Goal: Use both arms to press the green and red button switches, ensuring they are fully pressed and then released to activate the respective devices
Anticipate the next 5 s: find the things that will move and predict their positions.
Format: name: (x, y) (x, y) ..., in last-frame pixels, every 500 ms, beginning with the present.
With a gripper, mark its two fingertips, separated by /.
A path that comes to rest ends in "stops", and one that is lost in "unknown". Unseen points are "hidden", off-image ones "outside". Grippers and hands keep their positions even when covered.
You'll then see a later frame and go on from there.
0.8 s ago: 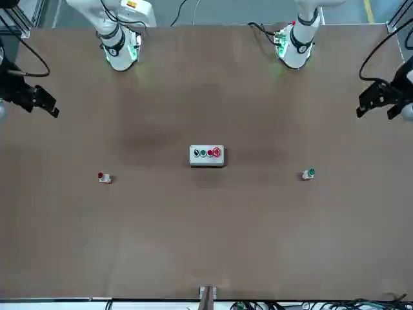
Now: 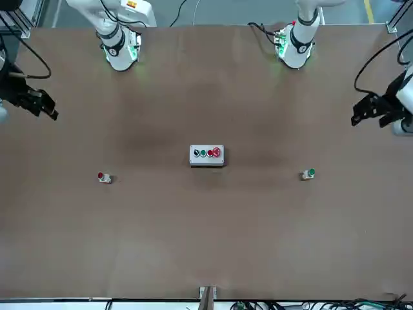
left gripper: (56, 119)/(57, 114) (61, 133)/(63, 128) (71, 150)/(72, 145) (84, 168)/(85, 163) (87, 174)/(89, 170) (90, 181)/(92, 176) (93, 183)/(95, 178) (95, 184)/(97, 179) (97, 185)/(99, 180) stops
right gripper: (353, 125)/(352, 119) (340, 141)/(339, 136) (329, 153)/(328, 149) (321, 161)/(319, 156) (316, 168)/(314, 163) (312, 174)/(310, 170) stops

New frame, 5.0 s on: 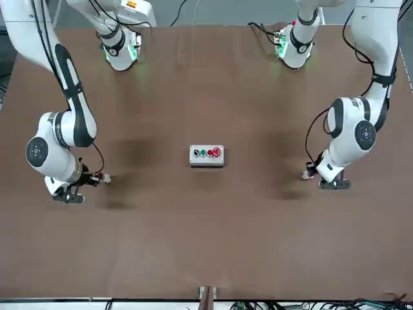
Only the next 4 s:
left gripper: (98, 185)/(101, 180) (99, 185)/(102, 180) (98, 185)/(101, 180) (96, 186)/(99, 181) (92, 179)/(94, 173) (86, 168)/(87, 159) (79, 156)/(81, 146) (69, 138)/(71, 129) (58, 118)/(60, 111)
right gripper: (310, 174)/(308, 170) (312, 173)/(310, 169) (318, 171)/(316, 166) (327, 167)/(326, 162) (336, 159)/(335, 154) (344, 148)/(343, 142) (353, 136)/(351, 130) (355, 133)/(353, 128) (355, 133)/(353, 127)

